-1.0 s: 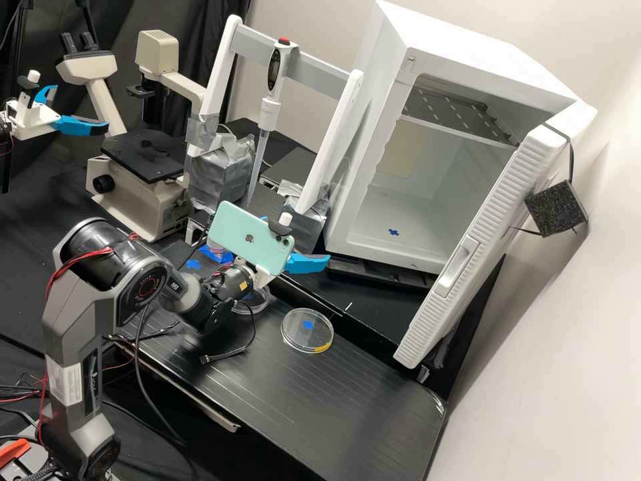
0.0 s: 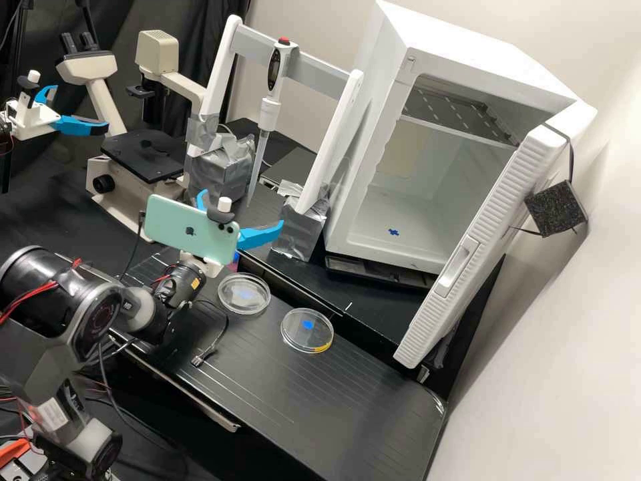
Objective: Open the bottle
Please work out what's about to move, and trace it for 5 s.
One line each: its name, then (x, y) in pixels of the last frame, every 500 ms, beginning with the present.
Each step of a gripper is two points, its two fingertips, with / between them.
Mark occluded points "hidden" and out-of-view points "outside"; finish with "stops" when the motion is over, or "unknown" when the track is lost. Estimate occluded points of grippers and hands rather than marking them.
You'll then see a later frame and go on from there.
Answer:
robot's right gripper: (281, 225)/(202, 193) (263, 237)/(185, 211) (235, 222)/(224, 218) (234, 221)/(224, 218) (229, 219)/(218, 215) (227, 218)/(216, 215) (230, 220)/(219, 217) (234, 221)/(224, 217) (264, 237)/(187, 207) (254, 229)/(172, 203) (257, 235)/(176, 209)

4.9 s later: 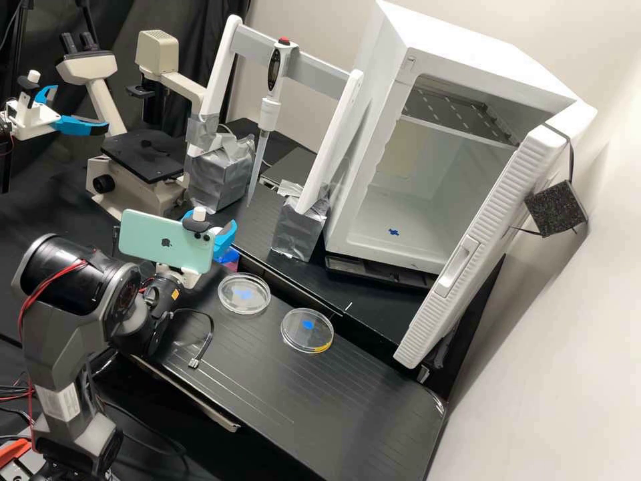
white bottle cap: (215, 232) (216, 233) hidden hidden hidden (218, 233) (218, 232) (219, 223) (212, 227) (199, 240) (192, 250)
robot's right gripper: (255, 234)/(175, 208) (258, 238)/(179, 212) (234, 226)/(223, 222) (235, 228)/(225, 224) (233, 228)/(222, 224) (233, 227)/(222, 224) (231, 226)/(220, 223) (232, 217)/(221, 213) (225, 223)/(214, 219) (198, 231)/(186, 228) (206, 243)/(195, 240)

